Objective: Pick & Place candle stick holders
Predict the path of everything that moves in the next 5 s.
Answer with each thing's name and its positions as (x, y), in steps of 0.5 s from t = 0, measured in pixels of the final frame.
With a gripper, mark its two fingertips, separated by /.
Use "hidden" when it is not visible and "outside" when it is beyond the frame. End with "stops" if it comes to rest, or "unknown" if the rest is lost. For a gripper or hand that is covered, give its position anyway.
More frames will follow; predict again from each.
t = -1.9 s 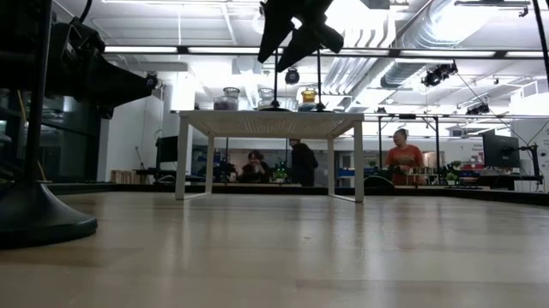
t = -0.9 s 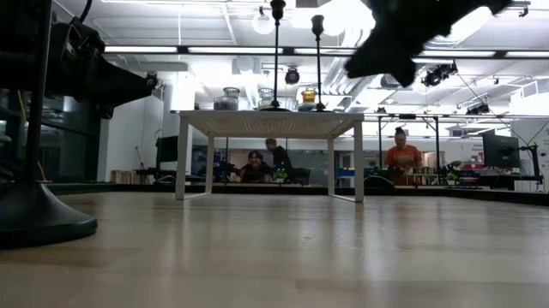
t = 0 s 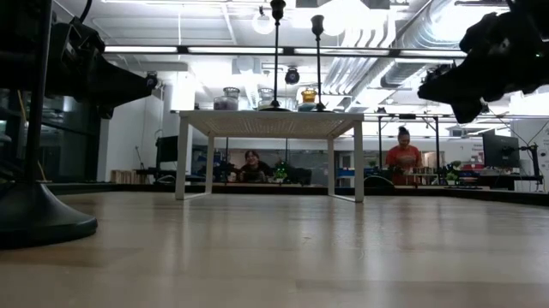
robot's left gripper: (151, 94)/(147, 87) (151, 94)/(147, 87) (151, 94)/(147, 87) (151, 94)/(147, 87) (151, 94)/(147, 87) (151, 94)/(147, 87) (149, 86)/(144, 76) (150, 53)/(141, 42) (104, 31)/(75, 13) (74, 28)/(30, 0) (51, 39)/outside
robot's right gripper: (418, 90)/(417, 93) (429, 81)/(427, 84) (433, 82)/(430, 85) stops

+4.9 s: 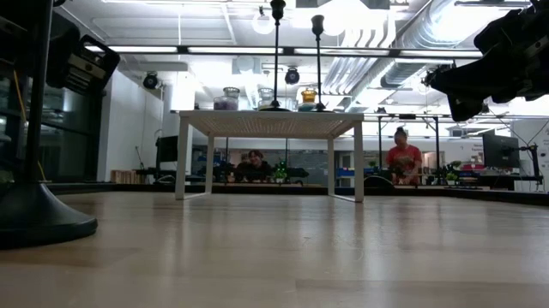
black candlestick holder: (38, 107) (38, 107) (38, 107) (38, 107) (38, 107) (38, 107) (40, 107) (65, 97) (130, 67) (193, 43) (222, 44)
robot's left gripper: (45, 40)/outside (59, 32)/(5, 8) (48, 35)/outside (88, 32)/(47, 15) (86, 25)/(44, 3) (97, 21)/outside (100, 25)/outside (95, 16)/(92, 13) outside outside (223, 20)/(223, 19)

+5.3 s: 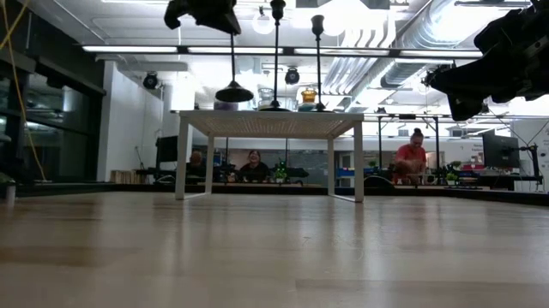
black candlestick holder: (233, 50) (228, 56) (225, 60) stops
robot's left gripper: (236, 30)/(237, 30) (235, 45)/(236, 45) (230, 52)/(230, 52) (229, 54)/(230, 54) (229, 54)/(232, 54) (231, 55)/(235, 55) (225, 55)/(242, 53) (217, 41)/(234, 34) (188, 44)/(184, 21) (149, 57)/(133, 35) (148, 71)/(132, 52)

